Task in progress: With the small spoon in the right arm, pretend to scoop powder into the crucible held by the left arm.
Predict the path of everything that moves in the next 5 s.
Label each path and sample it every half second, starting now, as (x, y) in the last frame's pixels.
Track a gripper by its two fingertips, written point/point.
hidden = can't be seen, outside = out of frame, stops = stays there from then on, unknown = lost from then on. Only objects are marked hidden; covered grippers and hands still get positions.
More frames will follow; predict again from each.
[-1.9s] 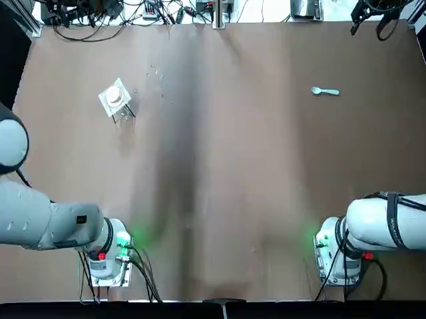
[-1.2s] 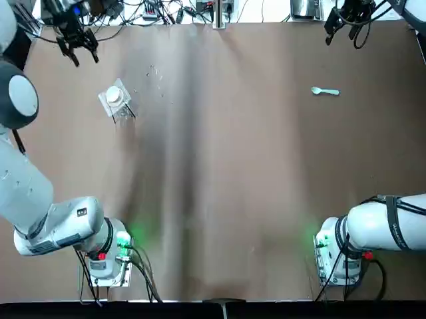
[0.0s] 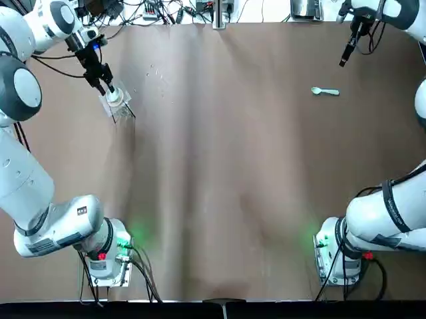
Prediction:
small white crucible: (113, 94) (113, 94) (113, 94) (113, 93) (114, 92) (133, 82) (153, 73) (170, 67) (182, 68) (192, 68) (191, 65)
small pale green spoon: (325, 91) (325, 91) (325, 91) (325, 91) (325, 91) (325, 91) (325, 91) (325, 91) (324, 92) (319, 92) (290, 93)
left gripper: (104, 94)/(113, 91) (105, 96)/(112, 94) (106, 98)/(112, 95) (107, 96)/(111, 94) (108, 94)/(110, 92) (127, 86)/(130, 84) (147, 77)/(149, 75) (164, 72)/(166, 70) (176, 73)/(178, 71) (186, 74)/(189, 71) (186, 71)/(188, 69)
right gripper: (341, 66)/(345, 61) (346, 74)/(353, 70) (339, 84)/(346, 80) (338, 90)/(344, 86) (337, 96)/(343, 92) (336, 95)/(340, 91) (334, 94)/(337, 90) (333, 94)/(335, 90) (333, 96)/(335, 92) (328, 97)/(330, 93) (298, 101)/(300, 96)

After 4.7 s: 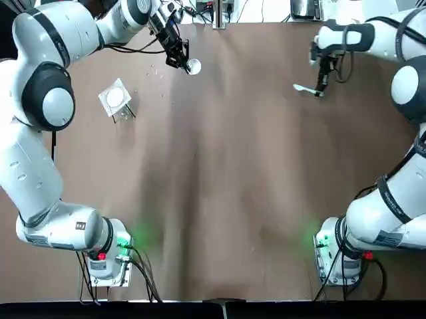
small white crucible: (193, 66) (189, 63) (182, 60) (183, 60) (184, 60) (185, 62) (192, 67) (200, 73) (205, 75) stops
small pale green spoon: (308, 90) (274, 96) (242, 98) (235, 103) (227, 108) (228, 98) (227, 82) (225, 69) (220, 65) (213, 71) (211, 76)
left gripper: (188, 73)/(190, 70) (184, 70)/(187, 67) (177, 66)/(180, 64) (178, 67)/(180, 64) (178, 68)/(181, 65) (179, 68)/(182, 66) (186, 73)/(189, 71) (195, 79)/(198, 76) (199, 81)/(202, 78) stops
right gripper: (317, 96)/(319, 92) (281, 104)/(283, 100) (248, 108)/(250, 105) (239, 114)/(242, 111) (230, 119)/(233, 116) (232, 109)/(235, 107) (230, 94)/(234, 92) (227, 81)/(232, 79) (222, 78)/(227, 76) (216, 81)/(221, 81) (213, 83)/(218, 85)

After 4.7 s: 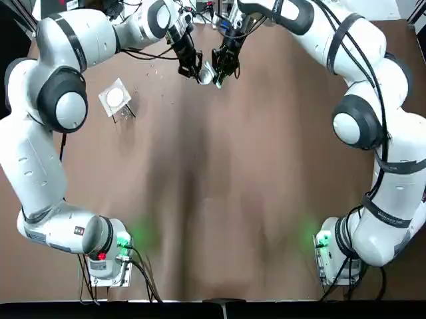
small white crucible: (205, 77) (204, 78) (204, 78) (202, 77) (201, 76) (199, 75) (176, 63) (146, 57) (116, 62) (112, 80) (111, 90)
small pale green spoon: (212, 74) (210, 77) (210, 82) (208, 80) (210, 76) (223, 70) (267, 69) (305, 70) (328, 76) (328, 87) (327, 91)
left gripper: (198, 83)/(201, 80) (198, 84)/(200, 82) (198, 84)/(200, 82) (196, 83)/(199, 80) (196, 82)/(198, 80) (194, 81)/(197, 78) (170, 69)/(173, 66) (140, 63)/(143, 60) (111, 67)/(114, 65) (106, 86)/(109, 83) (105, 94)/(109, 92)
right gripper: (214, 83)/(220, 84) (212, 83)/(216, 85) (211, 86)/(216, 90) (209, 83)/(214, 87) (211, 78)/(216, 82) (224, 73)/(228, 76) (271, 74)/(274, 73) (312, 76)/(314, 72) (337, 80)/(339, 76) (338, 91)/(340, 87) (337, 96)/(339, 91)

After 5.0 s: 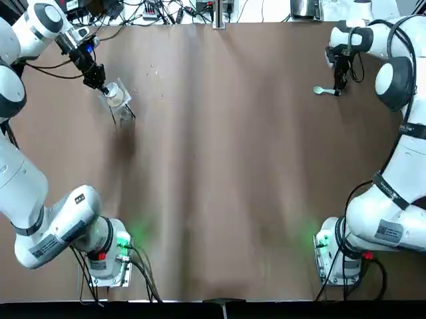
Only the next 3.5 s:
left gripper: (105, 94)/(109, 92) (104, 100)/(107, 98) (105, 102)/(108, 99) (106, 102)/(110, 99) (106, 101)/(112, 96) (106, 98)/(114, 93) (104, 87)/(114, 80) (88, 68)/(104, 61)
right gripper: (337, 96)/(339, 91) (339, 93)/(342, 87) (336, 76)/(339, 71) (338, 54)/(345, 47) (344, 37)/(358, 31) (352, 22)/(372, 17) (349, 20)/(372, 15) (348, 24)/(371, 20)

